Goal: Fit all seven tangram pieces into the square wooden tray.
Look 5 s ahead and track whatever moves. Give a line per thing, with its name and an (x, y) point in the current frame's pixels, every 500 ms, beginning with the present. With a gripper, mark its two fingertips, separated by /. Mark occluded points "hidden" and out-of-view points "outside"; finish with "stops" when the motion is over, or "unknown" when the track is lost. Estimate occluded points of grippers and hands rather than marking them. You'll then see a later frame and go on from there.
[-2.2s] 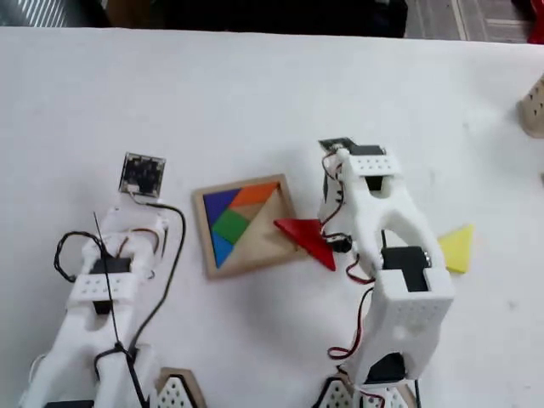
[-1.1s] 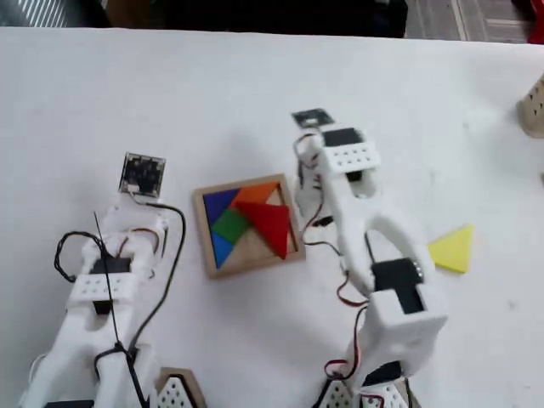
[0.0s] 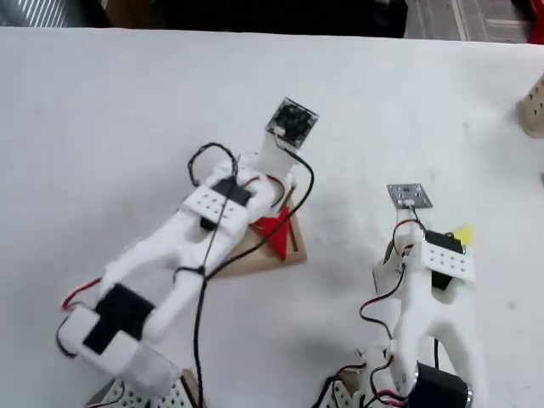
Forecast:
red triangle piece: (269, 224) (269, 224) (276, 239) (276, 239) (276, 239) (274, 239) hidden hidden (267, 243) (259, 245) (254, 247)
left gripper: (274, 192)/(264, 186) (260, 210)/(250, 204) (253, 224)/(243, 218) (255, 244)/(246, 237) (264, 261)/(254, 254) (288, 266)/(279, 258) (303, 251)/(294, 243) (306, 228)/(297, 220) (287, 236)/(277, 229) (269, 234)/(259, 228) (267, 219)/(257, 213)

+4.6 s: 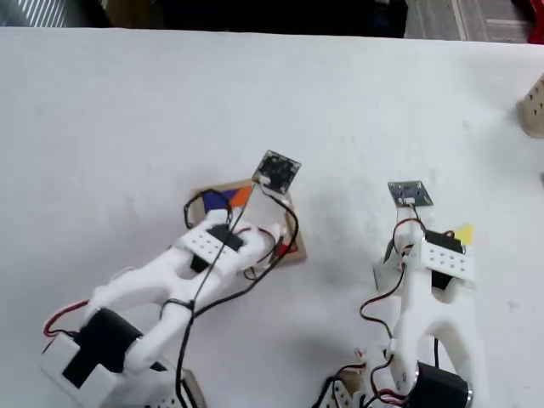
yellow triangle piece: (450, 251) (450, 251) (450, 251) (450, 251) (450, 251) (450, 251) (451, 249) (453, 243) stops
left gripper: (265, 233)/(255, 227) (268, 215)/(258, 210) (261, 212)/(251, 207) (272, 210)/(261, 205) (211, 218)/(200, 214) (161, 239)/(149, 236) stops
right gripper: (380, 267)/(392, 268) (380, 267)/(392, 268) (380, 267)/(392, 268) (380, 267)/(392, 268) (380, 267)/(392, 268) (408, 260)/(428, 266) (443, 246)/(473, 259) (449, 236)/(476, 253) (452, 231)/(477, 250) (448, 229)/(473, 247) (439, 226)/(464, 242)

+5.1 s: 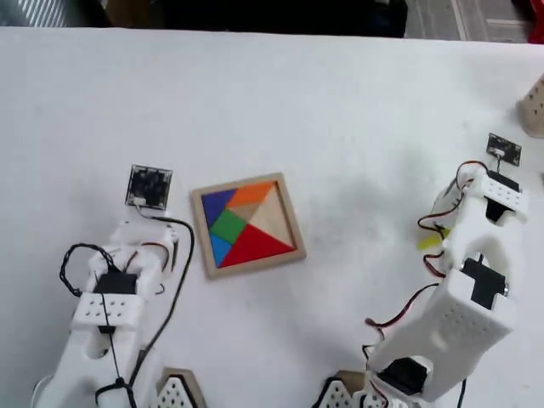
yellow triangle piece: (452, 240) (445, 244) (399, 235) (321, 214) (292, 219) (289, 220) (284, 221) (279, 221) (276, 221) stops
right gripper: (437, 225)/(462, 241) (437, 227)/(449, 235) (390, 215)/(403, 218) (312, 200)/(326, 197) (281, 207)/(295, 203) (276, 210)/(291, 205) (266, 213)/(283, 206) (255, 215)/(275, 206) (269, 217)/(290, 209) (299, 218)/(321, 212) (330, 219)/(352, 216)

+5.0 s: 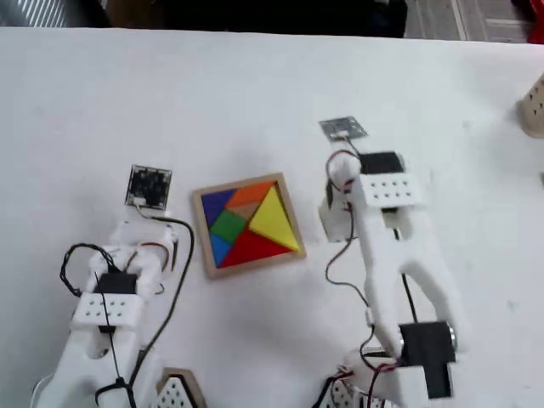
left gripper: (160, 241)/(148, 239) (202, 244)/(191, 240) (242, 251)/(232, 245) (268, 240)/(258, 233) (261, 224)/(251, 218) (260, 225)/(249, 219) (260, 226)/(250, 220) (258, 211)/(248, 206) (237, 200)/(226, 195) (214, 172)/(203, 168) (227, 172)/(215, 168)
right gripper: (330, 219)/(352, 216) (385, 251)/(404, 252) stops

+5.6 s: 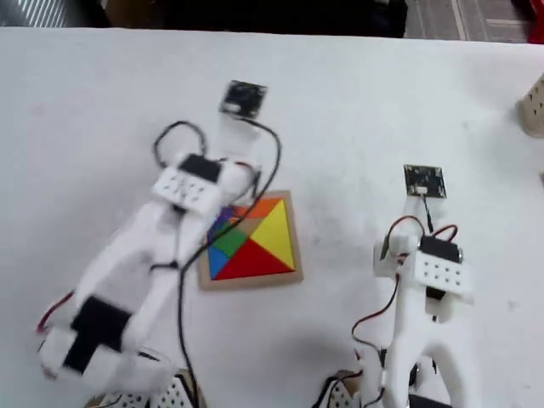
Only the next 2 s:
left gripper: (241, 172)/(230, 167) (156, 218)/(144, 217) (147, 263)/(135, 262) (149, 272)/(137, 270) (150, 274)/(138, 272)
right gripper: (383, 250)/(402, 252) (354, 262)/(369, 258) (330, 277)/(342, 272) (329, 281)/(341, 276) (329, 282)/(341, 277)

